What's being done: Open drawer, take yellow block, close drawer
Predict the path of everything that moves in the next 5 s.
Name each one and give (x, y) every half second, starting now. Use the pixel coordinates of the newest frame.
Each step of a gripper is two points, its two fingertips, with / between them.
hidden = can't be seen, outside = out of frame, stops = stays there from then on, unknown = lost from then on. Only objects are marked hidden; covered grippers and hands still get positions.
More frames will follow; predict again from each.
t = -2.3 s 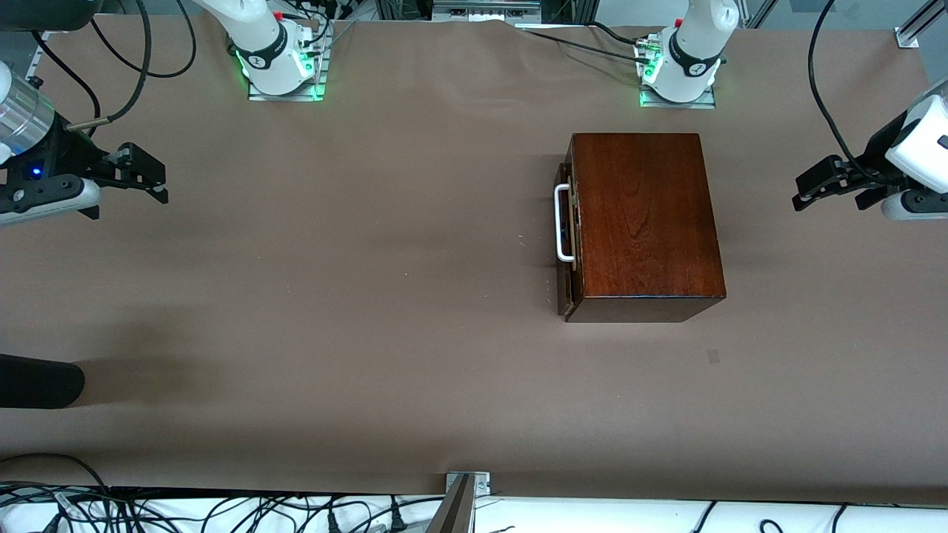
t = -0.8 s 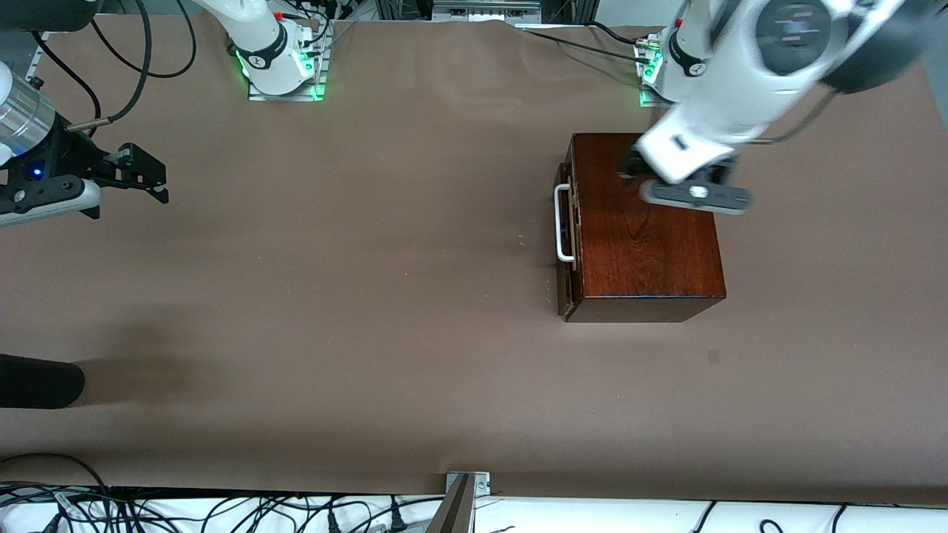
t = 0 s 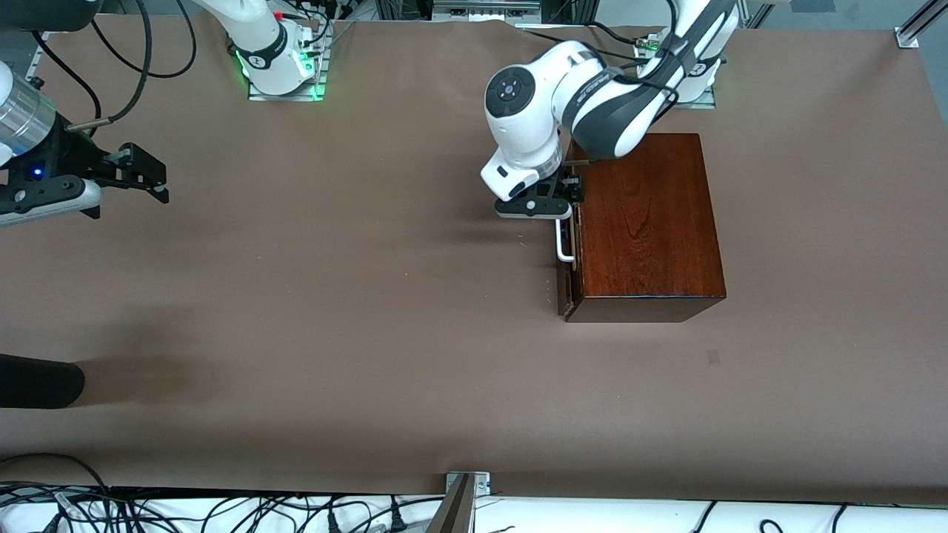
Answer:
wooden drawer with white handle: (631, 227) (631, 227) (622, 227) (598, 227) (575, 227) stops
robot's left gripper: (527, 200)/(570, 201) (524, 205)/(565, 207) (507, 205)/(548, 208) (488, 205)/(529, 208) (457, 203)/(498, 206) (445, 199)/(486, 202) (484, 183)/(535, 179) (643, 189)/(704, 197) (756, 205)/(820, 213) (788, 198)/(848, 206) (786, 194)/(844, 201)
robot's right gripper: (100, 213)/(164, 199) (100, 212)/(164, 199) (100, 212)/(164, 199) (100, 212)/(163, 199) (98, 212)/(161, 199) (103, 212)/(165, 200) (146, 224)/(204, 208) (291, 205)/(333, 170) (467, 189)/(487, 149) (533, 203)/(538, 166) (538, 217)/(538, 180)

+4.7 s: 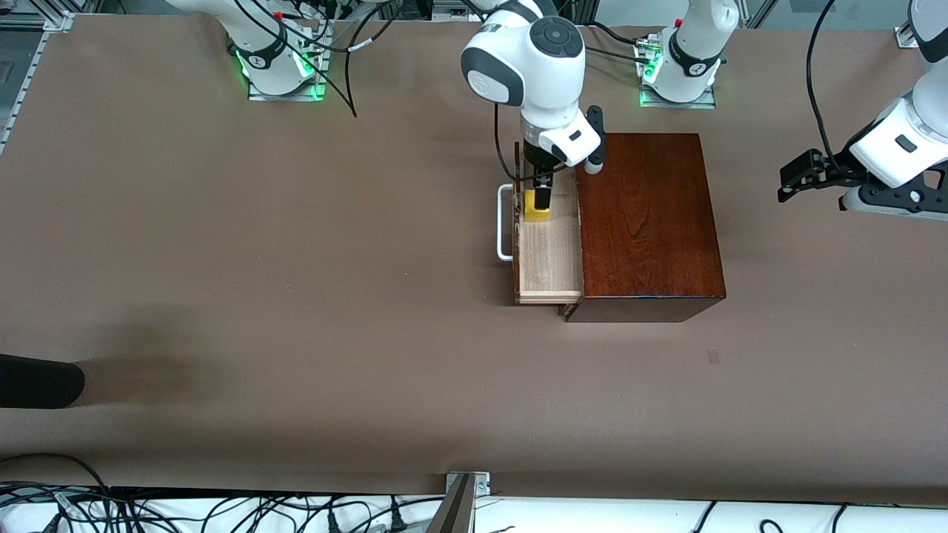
yellow block: (536, 204) (536, 204) (535, 210) (515, 201) (427, 212) (267, 247) (201, 240) (237, 248) (259, 253) (267, 255) (269, 255)
robot's left gripper: (785, 195)/(843, 202) (785, 194)/(843, 201) (785, 194)/(843, 202) (785, 194)/(843, 202) (786, 194)/(844, 202) (786, 193)/(844, 202) (782, 193)/(840, 203) (779, 193)/(838, 203) (749, 187)/(806, 202) (595, 156)/(638, 187) (482, 151)/(502, 191)
robot's right gripper: (540, 208)/(541, 172) (537, 221)/(536, 185) (535, 224)/(534, 202) (526, 214)/(527, 192) (438, 225)/(453, 201) (241, 257)/(271, 235) (188, 245)/(216, 233) (226, 249)/(251, 243) (252, 255)/(274, 252) (259, 257)/(280, 253) (233, 266)/(271, 259)

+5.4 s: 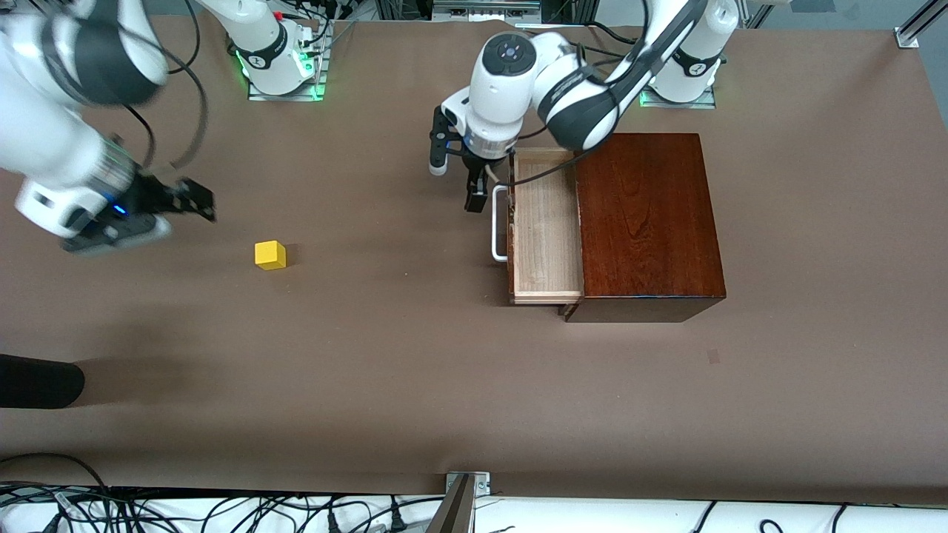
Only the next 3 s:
wooden drawer with white handle: (569, 227) (569, 227) (586, 227) (628, 227) stops
robot's left gripper: (474, 173)/(471, 211) (488, 195)/(483, 231) (507, 192)/(504, 230) (552, 197)/(553, 236) (554, 195)/(560, 236) (642, 190)/(687, 225) (761, 203)/(819, 210)
robot's right gripper: (157, 228)/(208, 216) (99, 179)/(160, 164) (86, 179)/(149, 163) (95, 183)/(156, 168) stops

